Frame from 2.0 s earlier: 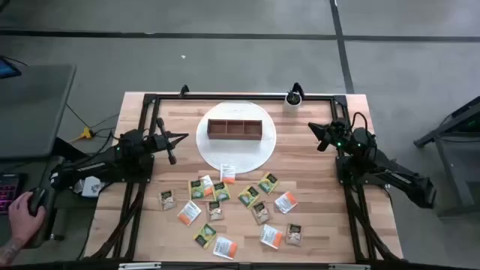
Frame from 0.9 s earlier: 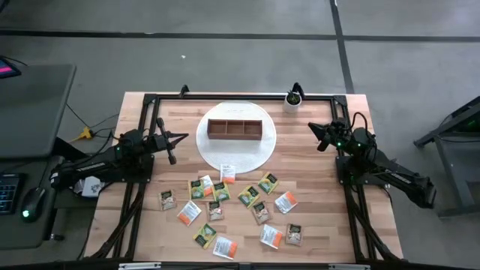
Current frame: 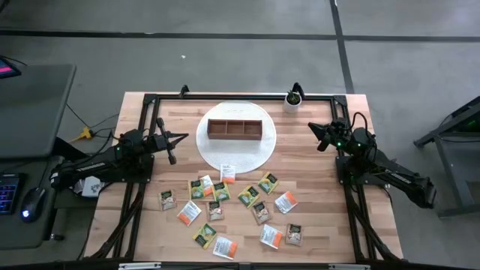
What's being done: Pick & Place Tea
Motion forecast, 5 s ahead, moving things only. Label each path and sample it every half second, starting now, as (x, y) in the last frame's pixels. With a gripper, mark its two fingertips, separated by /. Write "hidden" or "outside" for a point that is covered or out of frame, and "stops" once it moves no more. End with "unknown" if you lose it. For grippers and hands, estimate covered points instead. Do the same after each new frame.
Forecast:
robot's right gripper: (308, 124)/(308, 123) (308, 124)/(308, 123) (309, 123)/(309, 123) (309, 128)/(309, 127) (289, 130)/(290, 127) (268, 154)/(267, 151) (270, 168)/(271, 164) (274, 180)/(279, 174) (270, 185)/(278, 179) (272, 185)/(278, 181) (278, 181)/(278, 181)

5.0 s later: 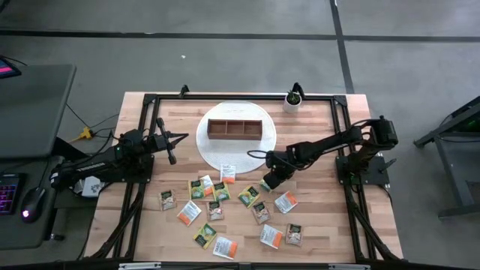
green tea bag: (269, 183) (269, 183) (264, 170) (259, 156) (254, 141) (251, 127) stops
robot's right gripper: (278, 181)/(278, 181) (277, 177)/(277, 177) (274, 171)/(274, 171) (265, 154)/(265, 154) (261, 138)/(261, 138) (258, 122)/(258, 121) (257, 118)/(257, 118) (258, 121)/(258, 121) (258, 122)/(258, 122) (258, 121)/(260, 114) (262, 154)/(267, 147)

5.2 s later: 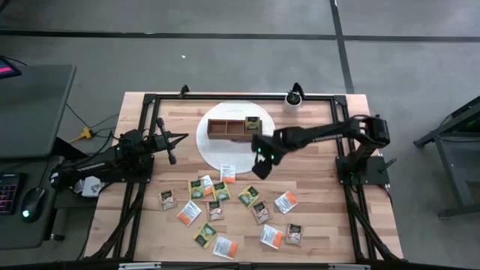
robot's right gripper: (261, 171)/(266, 165) (258, 193)/(264, 186) (252, 197)/(259, 191) (250, 200)/(259, 194) (250, 200)/(258, 195) (252, 200)/(256, 198) (254, 199)/(255, 199) (252, 195)/(252, 195) (251, 184)/(251, 184) (256, 151)/(256, 151) (259, 122)/(259, 122)

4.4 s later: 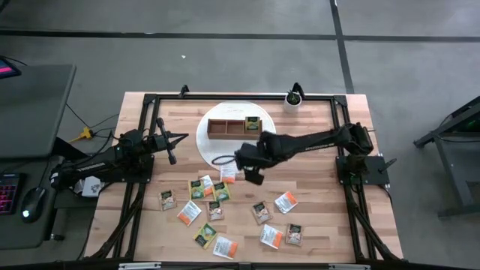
robot's right gripper: (256, 158)/(256, 158) (258, 125)/(258, 125) (258, 120)/(258, 120) (258, 121)/(258, 121) (258, 123)/(258, 121) (253, 127)/(255, 119) (234, 162)/(238, 154) (228, 181)/(236, 177) (221, 188)/(229, 184) stops

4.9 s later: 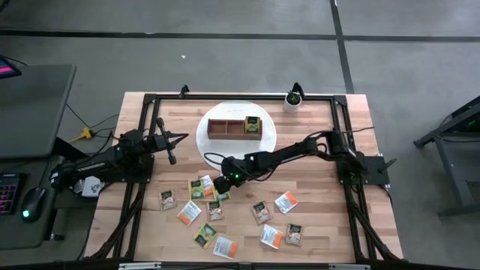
green tea bag: (221, 192) (221, 192) (221, 192) (221, 192) (221, 183) (231, 163) (241, 144) (246, 130) (250, 122) stops
robot's right gripper: (219, 189)/(227, 185) (217, 189)/(225, 186) (222, 186)/(224, 185) (223, 185)/(223, 185) (222, 177)/(222, 177) (232, 153)/(232, 153) (245, 140)/(245, 140) (253, 128)/(253, 128) (256, 115)/(256, 115) stops

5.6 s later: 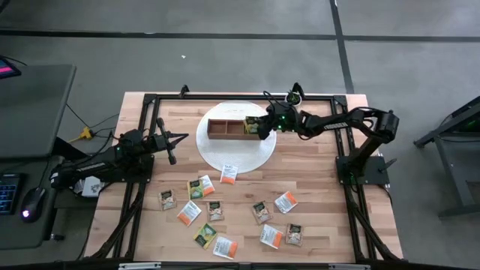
robot's right gripper: (255, 121)/(259, 118) (246, 126)/(250, 120) (224, 168)/(228, 163) (201, 181)/(207, 179) (197, 182)/(205, 179) (196, 183)/(204, 180) (195, 183)/(203, 180) (196, 183)/(203, 181) (199, 182)/(200, 182) (199, 181)/(199, 181) (199, 174)/(199, 174)

